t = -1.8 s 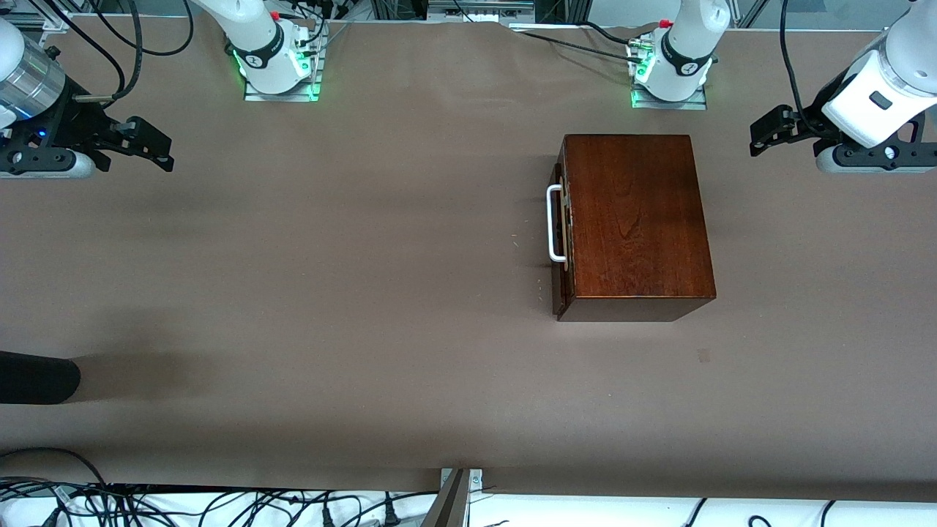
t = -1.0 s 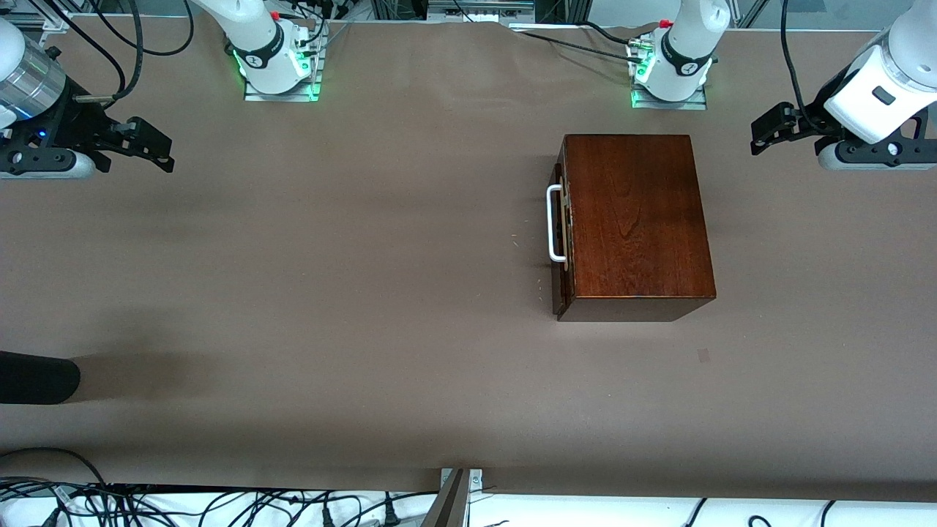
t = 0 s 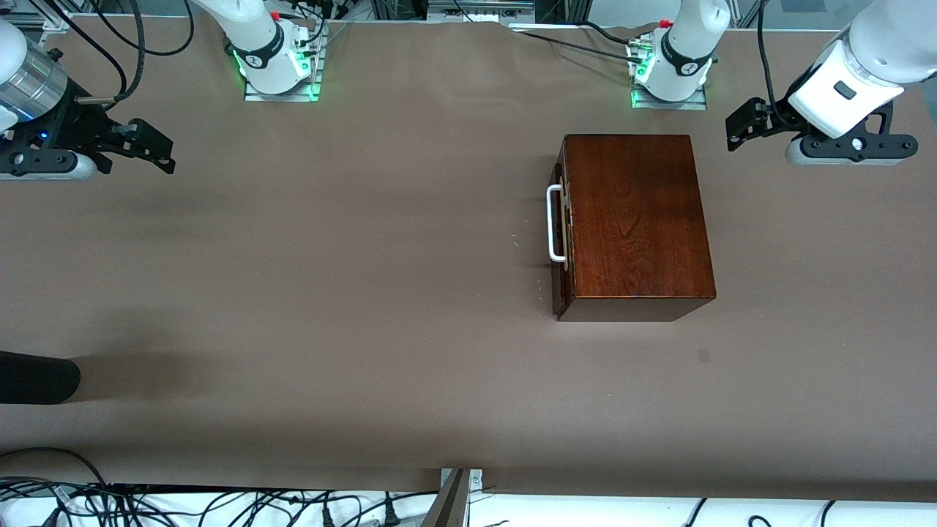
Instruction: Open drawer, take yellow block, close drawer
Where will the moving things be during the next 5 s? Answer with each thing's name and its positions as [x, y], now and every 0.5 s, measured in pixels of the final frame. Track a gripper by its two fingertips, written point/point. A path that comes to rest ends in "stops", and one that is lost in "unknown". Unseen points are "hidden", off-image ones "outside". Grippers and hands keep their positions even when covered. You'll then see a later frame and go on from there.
robot's left gripper: [731, 144]/[791, 145] [729, 144]/[788, 144] [712, 140]/[772, 138] [659, 136]/[718, 132] [559, 153]/[612, 151] [503, 180]/[548, 175] [506, 201]/[548, 196] [508, 211]/[549, 207] [513, 224]/[554, 219] stops

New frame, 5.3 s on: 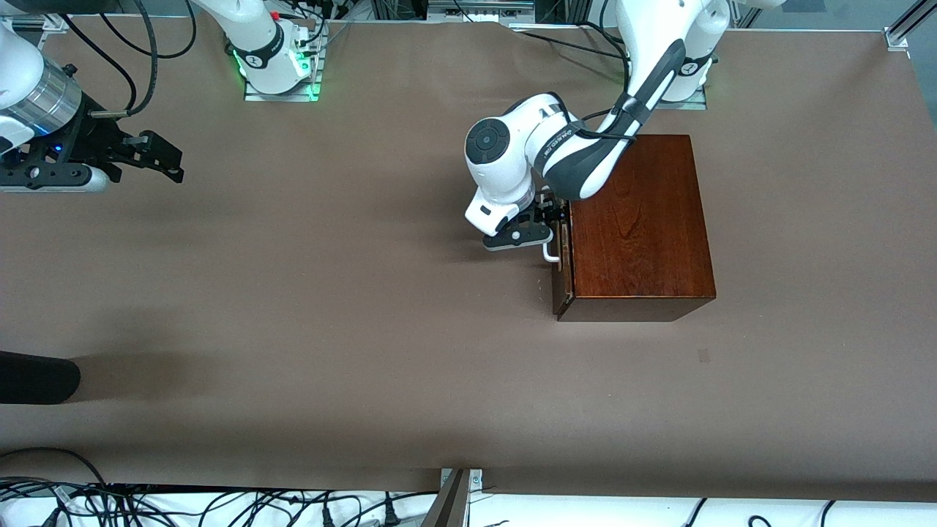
wooden drawer with white handle: [622, 224] [616, 224] [604, 224] [588, 224] [580, 224] [574, 224] [567, 224] stops
yellow block: hidden hidden [572, 225] [558, 224] [551, 224] [545, 224] [538, 224] stops
robot's left gripper: [506, 231]/[546, 225] [501, 230]/[541, 223] [490, 230]/[529, 223] [474, 229]/[514, 220] [466, 228]/[505, 220] [461, 228]/[500, 220] [453, 228]/[492, 219] stops
robot's right gripper: [122, 177]/[178, 177] [125, 180]/[182, 180] [128, 180]/[184, 180] [133, 184]/[188, 184] [133, 184]/[188, 184] [137, 184]/[193, 184] stops

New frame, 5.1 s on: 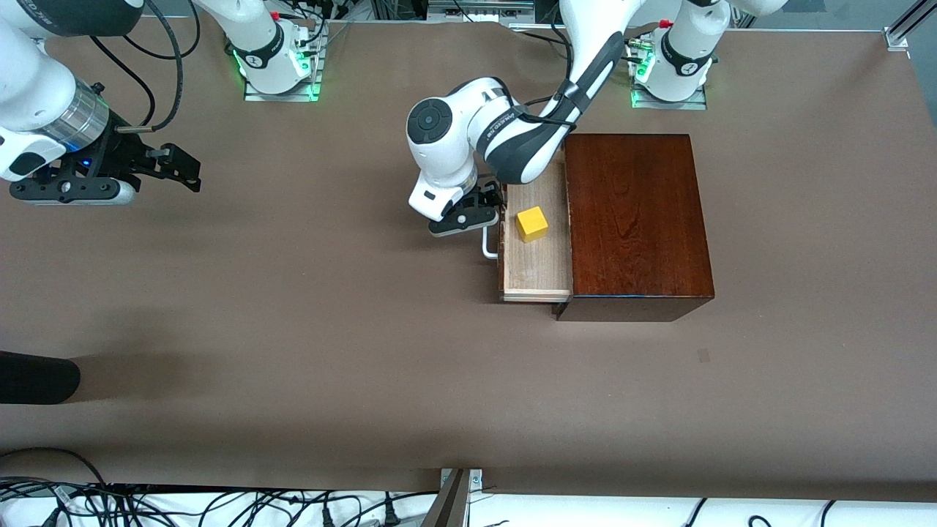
robot's left gripper: [448, 219]/[487, 210] [434, 189]/[475, 179] [471, 174]/[517, 159] [584, 173]/[639, 163] [671, 151]/[731, 146] [784, 136]/[844, 137] [795, 134]/[853, 136] [795, 133]/[853, 135] [793, 137]/[851, 139] [798, 150]/[855, 150] [798, 154]/[856, 155]
robot's right gripper: [140, 186]/[195, 186] [140, 187]/[195, 186] [147, 185]/[202, 186] [201, 172]/[254, 179] [301, 142]/[348, 160] [404, 125]/[443, 151] [482, 136]/[509, 171] [500, 135]/[522, 172] [517, 133]/[535, 171] [527, 156]/[540, 194] [523, 182]/[533, 221]

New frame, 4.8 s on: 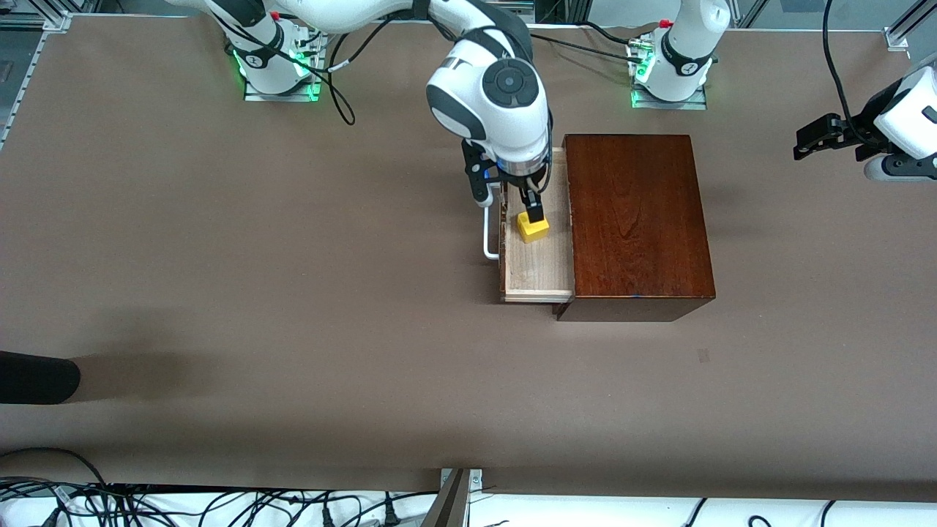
yellow block: [533, 224] [533, 224] [533, 224] [532, 224] [532, 224] [531, 222] [514, 191] [476, 131] [337, 152] [230, 167] [216, 204]
robot's left gripper: [798, 153]/[856, 154] [798, 155]/[856, 155] [798, 155]/[856, 155] [799, 155]/[857, 156] [798, 156]/[856, 157] [798, 156]/[856, 157] [799, 156]/[858, 157] [796, 159]/[855, 160] [794, 160]/[852, 162] [726, 152]/[785, 148] [608, 138]/[661, 121]
robot's right gripper: [523, 176]/[533, 215] [523, 187]/[532, 226] [526, 195]/[535, 234] [525, 202]/[533, 240] [526, 203]/[535, 238] [527, 211]/[533, 232] [524, 183]/[532, 206] [476, 117]/[492, 140] [321, 140]/[350, 156] [212, 158]/[244, 163] [202, 197]/[231, 198]

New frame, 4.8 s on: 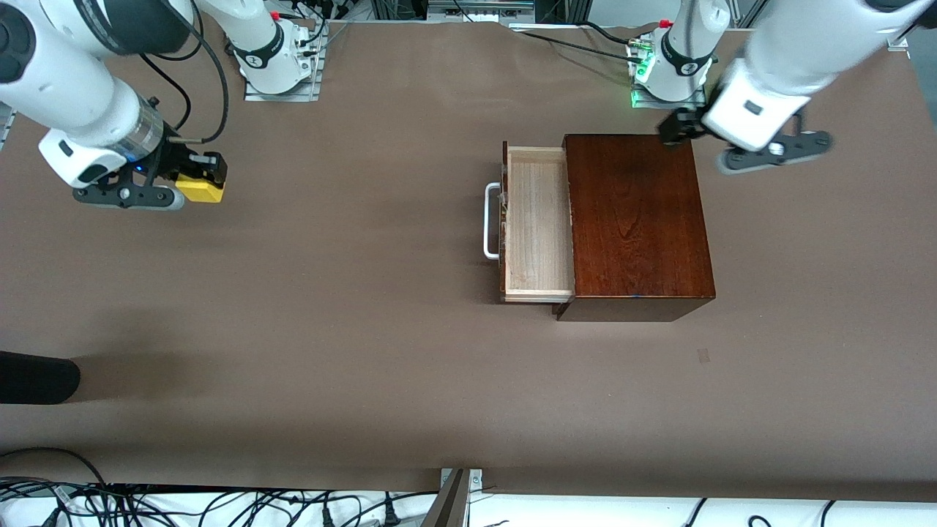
wooden drawer with white handle: [562, 224] [562, 224] [562, 224] [562, 224] [562, 224] [562, 224] [562, 224] [563, 224] [582, 224] [605, 224] [626, 224]
yellow block: [201, 187] [237, 227] [245, 244] [252, 258] stops
robot's left gripper: [662, 143]/[719, 132] [539, 152]/[585, 129] [473, 187]/[508, 158] [448, 207]/[469, 183] [458, 202]/[460, 200] [477, 207]/[477, 207] [471, 211]/[471, 211] [477, 224]/[477, 224] [479, 226]/[480, 226] [503, 228]/[504, 228] [538, 231]/[538, 231]
robot's right gripper: [189, 183]/[220, 184] [225, 223]/[252, 224] [233, 238]/[258, 239] [240, 254]/[263, 254] [243, 256]/[265, 256] [237, 257]/[275, 256] [196, 233]/[239, 232] [158, 180]/[206, 176] [125, 158]/[177, 154] [98, 179]/[154, 176] [115, 199]/[170, 197]

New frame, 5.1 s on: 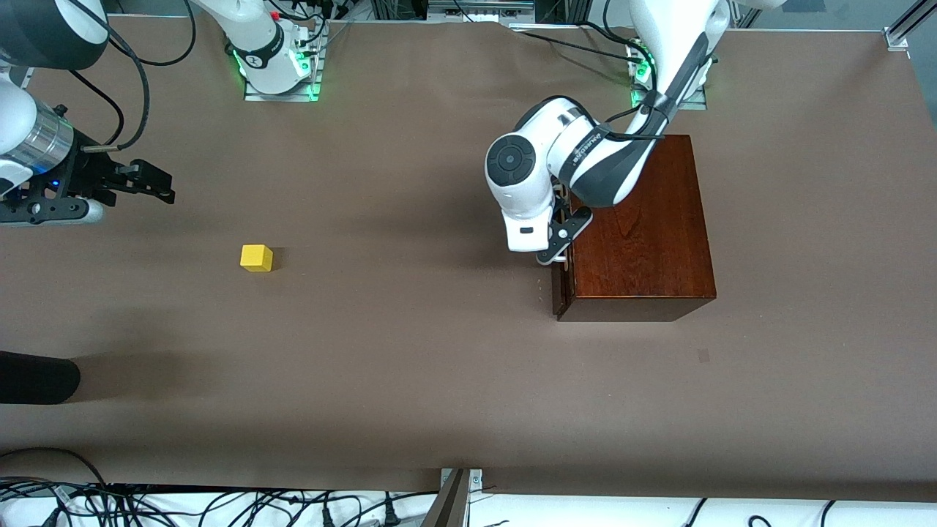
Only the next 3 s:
robot's left gripper: [540, 232]/[540, 232] [521, 219]/[528, 212] [525, 207]/[561, 182] [620, 177]/[671, 156] [736, 164]/[794, 154] [763, 163]/[821, 160] [762, 163]/[821, 160]
robot's right gripper: [116, 200]/[170, 198] [114, 200]/[169, 200] [99, 197]/[154, 199] [98, 197]/[154, 196] [95, 197]/[151, 196] [93, 197]/[150, 196] [98, 191]/[155, 190]

